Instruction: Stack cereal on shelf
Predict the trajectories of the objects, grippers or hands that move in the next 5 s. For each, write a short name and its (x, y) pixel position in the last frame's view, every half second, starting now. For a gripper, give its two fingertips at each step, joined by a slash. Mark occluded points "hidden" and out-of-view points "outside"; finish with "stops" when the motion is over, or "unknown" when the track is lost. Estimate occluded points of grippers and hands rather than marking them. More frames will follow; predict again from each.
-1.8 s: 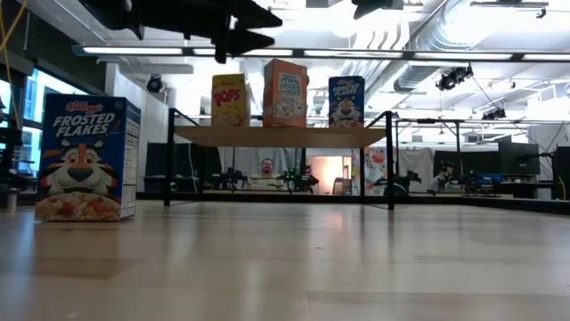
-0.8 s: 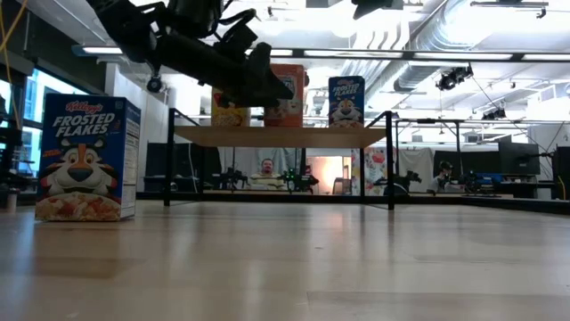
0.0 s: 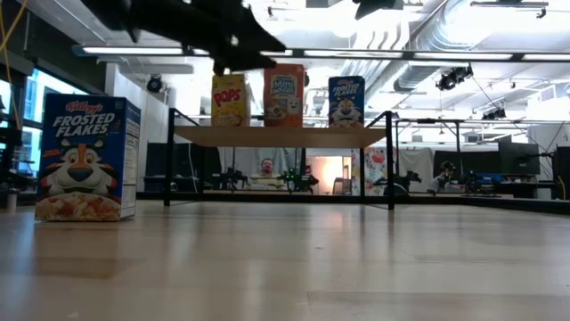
robot's left gripper: (278, 68)/(287, 55) outside outside (211, 13)/outside (165, 20)/outside (133, 69)/(119, 44) (123, 100)/(103, 86) (114, 107)/(94, 96) (110, 114)/(87, 102) (119, 107)/(96, 94) (121, 110)/(102, 96)

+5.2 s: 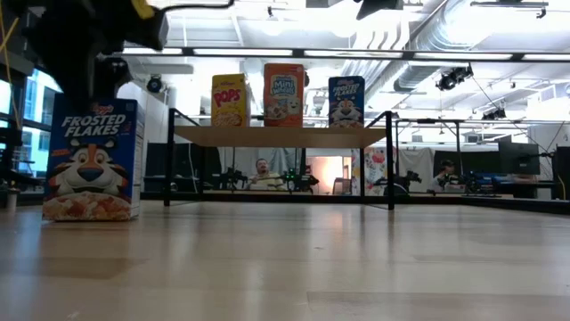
blue Frosted Flakes box: (94, 158) (95, 158) (95, 157) (96, 156) (96, 156) (107, 154) (139, 148) (193, 133) (264, 91) (313, 30) (320, 10)
robot's left gripper: (111, 124)/(92, 113) (110, 132)/(90, 121) (110, 131)/(94, 122) (112, 128)/(98, 119) (113, 128)/(98, 119) (119, 127)/(103, 118) (144, 124)/(131, 116) (185, 118)/(174, 111) (248, 82)/(243, 74) (288, 25)/(288, 12) (296, 4)/outside
robot's right gripper: (356, 3)/(357, 20) (356, 3)/(357, 20) (356, 3)/(357, 20) (355, 2)/(357, 20) (358, 11)/(363, 26) (356, 6)/(359, 23) (362, 17)/(367, 30) outside/(366, 18) outside outside outside

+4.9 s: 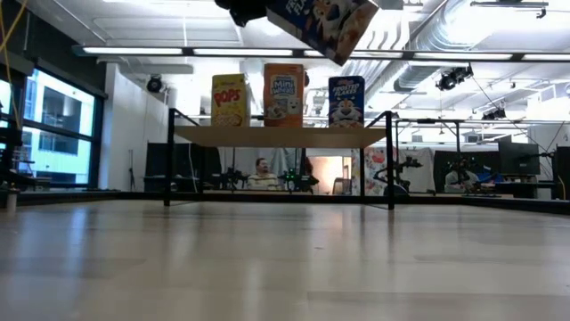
blue Frosted Flakes box: (322, 9) (313, 13) (308, 16) (308, 15) (309, 13) (324, 22) (339, 25) (351, 47) (354, 62) (354, 80) (353, 89)
robot's left gripper: (295, 8)/outside outside outside outside outside outside outside outside outside outside outside
robot's right gripper: outside outside outside/(304, 6) outside/(304, 2) outside/(304, 1) outside/(305, 2) (337, 2)/(334, 9) (349, 35)/(348, 40) (351, 44)/(351, 50) (353, 65)/(351, 70) (355, 73)/(353, 78)

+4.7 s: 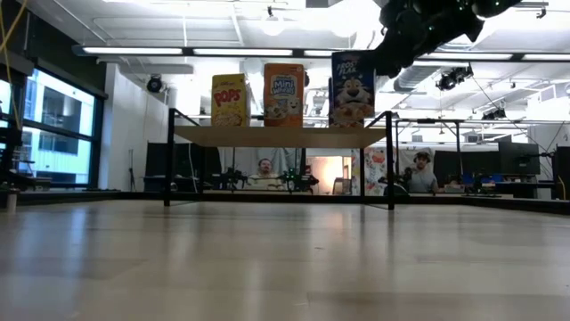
robot's right gripper: (355, 68)/(354, 74) (352, 77)/(351, 81) (352, 79)/(351, 83) (352, 81)/(351, 85) (352, 81)/(351, 85) (353, 83)/(352, 89) (356, 79)/(357, 86) (371, 69)/(372, 76) (377, 67)/(377, 78) (366, 78)/(369, 87) (369, 75)/(371, 88)

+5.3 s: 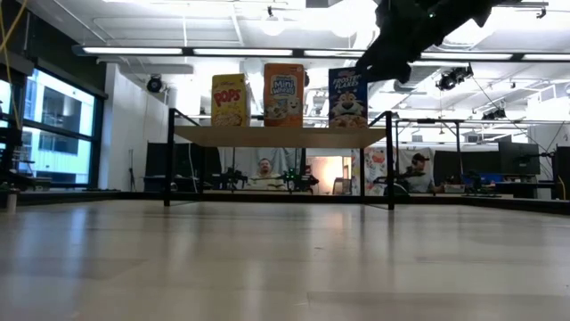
robot's right gripper: (357, 67)/(358, 81) (353, 80)/(357, 91) (353, 83)/(359, 92) (358, 64)/(361, 76) (364, 44)/(365, 57) (368, 45)/(368, 57) (380, 48)/(378, 61) (380, 49)/(379, 62) (381, 51)/(380, 63) stops

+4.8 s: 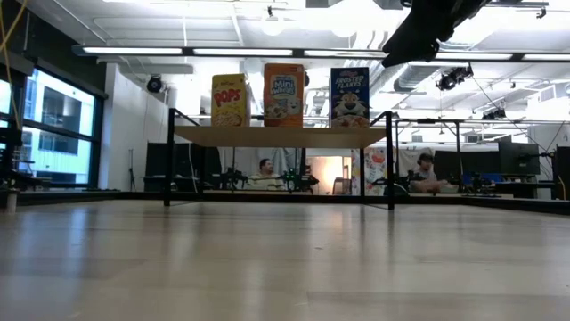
yellow Corn Pops box: hidden hidden hidden hidden hidden hidden hidden hidden hidden (68, 50) (165, 52)
robot's left gripper: outside outside (26, 12)/outside outside outside outside outside outside outside (82, 31)/(74, 20) (177, 32)/(171, 23)
robot's right gripper: (383, 52)/(382, 65) (381, 57)/(381, 70) (379, 61)/(379, 73) (379, 61)/(379, 73) (379, 61)/(379, 73) (379, 61)/(379, 73) (379, 61)/(379, 73) (379, 61)/(379, 73) (377, 67)/(377, 79) stops

